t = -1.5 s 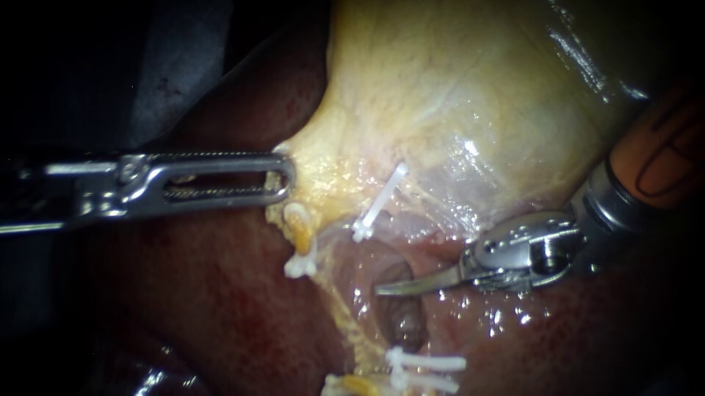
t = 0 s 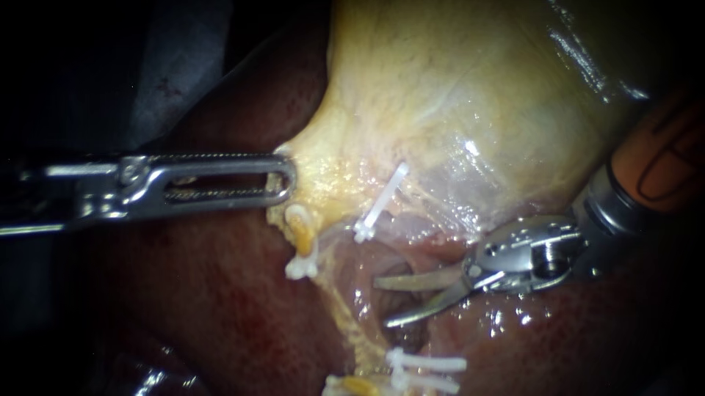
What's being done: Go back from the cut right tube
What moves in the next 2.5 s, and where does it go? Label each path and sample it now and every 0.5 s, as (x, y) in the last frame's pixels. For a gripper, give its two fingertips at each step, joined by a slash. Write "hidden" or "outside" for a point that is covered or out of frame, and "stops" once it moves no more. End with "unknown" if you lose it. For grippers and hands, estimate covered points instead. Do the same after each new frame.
yellow gallbladder: (468, 113) (469, 114) (471, 115) (474, 117) (481, 120) (484, 121)
left gripper: (296, 179)/(290, 173) (299, 181)/(292, 175) (302, 183)/(295, 177) (314, 191)/(307, 185) (364, 224)/(357, 218) (376, 229)/(368, 222)
right gripper: (373, 283)/(387, 323) (423, 244)/(440, 294) (473, 206)/(494, 264) (511, 175)/(535, 241) (505, 181)/(530, 246) (504, 181)/(530, 246)

